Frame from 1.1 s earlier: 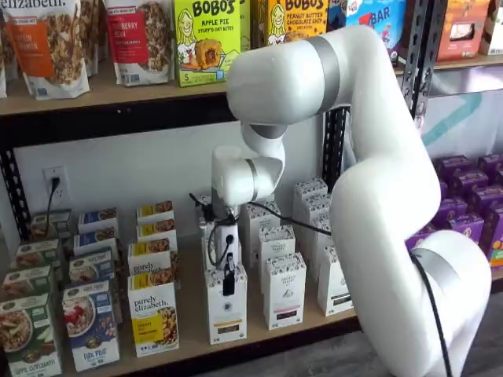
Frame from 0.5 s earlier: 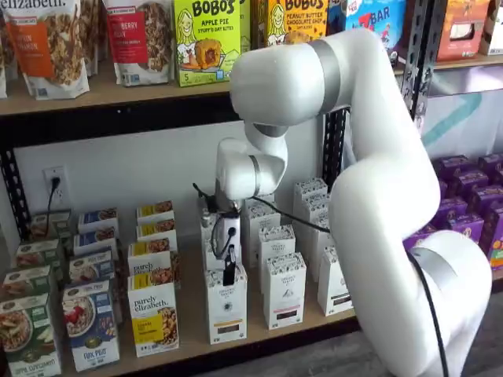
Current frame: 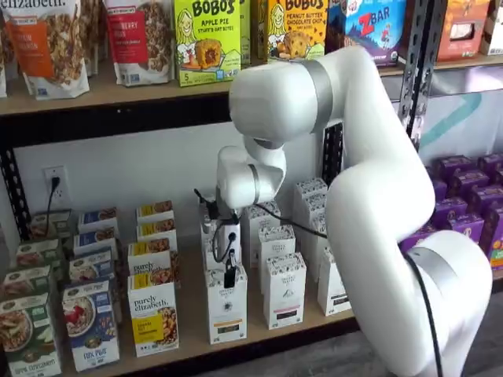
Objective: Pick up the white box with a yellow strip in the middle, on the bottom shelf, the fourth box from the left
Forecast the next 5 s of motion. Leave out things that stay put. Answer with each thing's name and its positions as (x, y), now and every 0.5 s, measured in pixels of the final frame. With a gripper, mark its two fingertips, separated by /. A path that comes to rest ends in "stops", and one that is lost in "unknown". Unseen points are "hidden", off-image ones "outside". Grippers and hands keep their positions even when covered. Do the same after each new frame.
white box with yellow strip: (226, 305) (226, 305) (226, 305) (226, 305) (226, 305) (227, 307) (230, 309) (233, 312) (237, 313) (241, 311) (246, 306)
gripper: (228, 283)/(222, 260) (229, 287)/(222, 264) (230, 291)/(224, 270) (229, 299)/(223, 277) (229, 300)/(224, 281) (228, 300)/(224, 285) (231, 299)/(227, 286) (234, 300)/(230, 287) (238, 301)/(233, 288) (244, 298)/(239, 284) (249, 292)/(244, 278)

